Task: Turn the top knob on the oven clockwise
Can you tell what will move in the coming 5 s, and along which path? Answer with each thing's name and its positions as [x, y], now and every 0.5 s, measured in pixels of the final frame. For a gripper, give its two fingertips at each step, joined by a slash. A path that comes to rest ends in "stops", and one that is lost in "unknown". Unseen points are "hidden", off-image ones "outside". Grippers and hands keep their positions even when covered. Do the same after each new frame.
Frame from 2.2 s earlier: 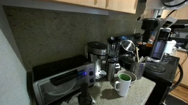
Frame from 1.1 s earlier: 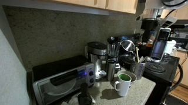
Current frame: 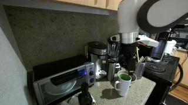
gripper: [126, 66]/[130, 74] [108, 71]/[110, 81] [98, 71]/[99, 81] [99, 72]/[99, 82] [100, 74]/[100, 85] [101, 74]/[100, 86] [99, 73]/[98, 86] [96, 73]/[94, 85] [92, 74]/[91, 86] [91, 72]/[89, 84] [91, 70]/[90, 82]

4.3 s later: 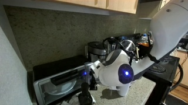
gripper: [91, 73]/[90, 85] [91, 71]/[89, 83] [91, 69]/[90, 80] [95, 71]/[93, 83] [99, 70]/[96, 82] [100, 70]/[97, 82] [98, 68]/[96, 80] [95, 69]/[92, 81] [93, 70]/[91, 79] [92, 73]/[91, 76] [92, 73]/[91, 75]

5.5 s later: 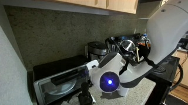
gripper: [92, 73]/[91, 75] [92, 73]/[91, 76] [93, 76]/[93, 76] [93, 76]/[92, 77] [92, 77]/[92, 77] [92, 78]/[92, 79] [91, 88]/[91, 89] [92, 87]/[89, 93] [94, 82]/[90, 92] [96, 77]/[93, 87] [101, 70]/[101, 79]

